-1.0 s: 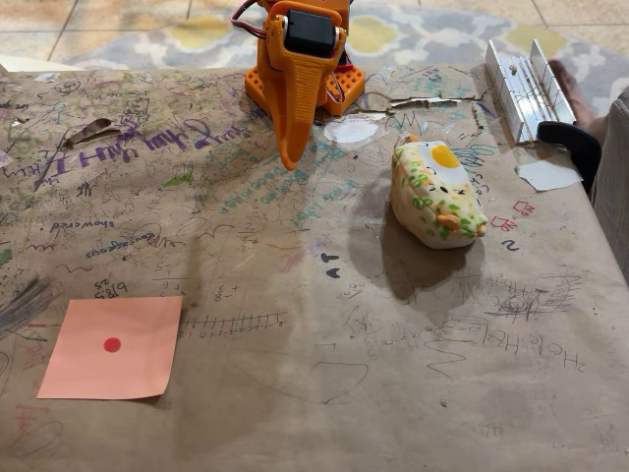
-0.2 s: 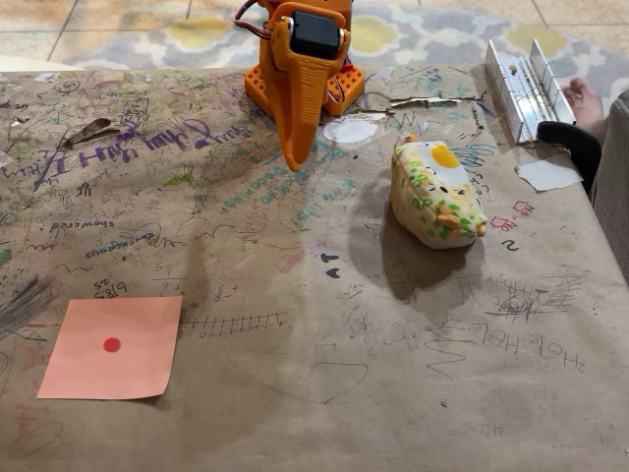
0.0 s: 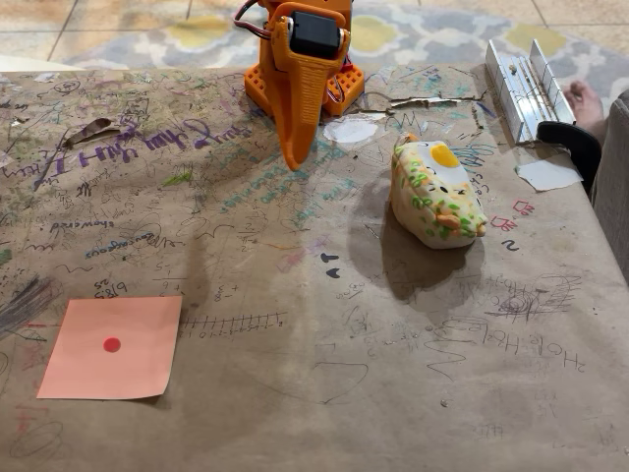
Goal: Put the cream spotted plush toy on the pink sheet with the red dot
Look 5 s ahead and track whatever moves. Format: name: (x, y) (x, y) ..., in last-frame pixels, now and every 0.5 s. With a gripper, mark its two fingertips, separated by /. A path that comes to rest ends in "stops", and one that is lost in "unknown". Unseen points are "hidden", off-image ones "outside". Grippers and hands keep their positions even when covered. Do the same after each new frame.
cream spotted plush toy: (436, 194) (436, 194) (436, 194) (436, 194) (436, 194) (437, 196) (365, 99) hidden hidden hidden hidden
orange robot gripper: (292, 169)/(295, 170) (288, 169)/(291, 171) (290, 169)/(293, 171) (314, 152)/(339, 145) (355, 146)/(446, 136) (398, 193)/(449, 184) (344, 87)/(390, 79) outside outside outside outside

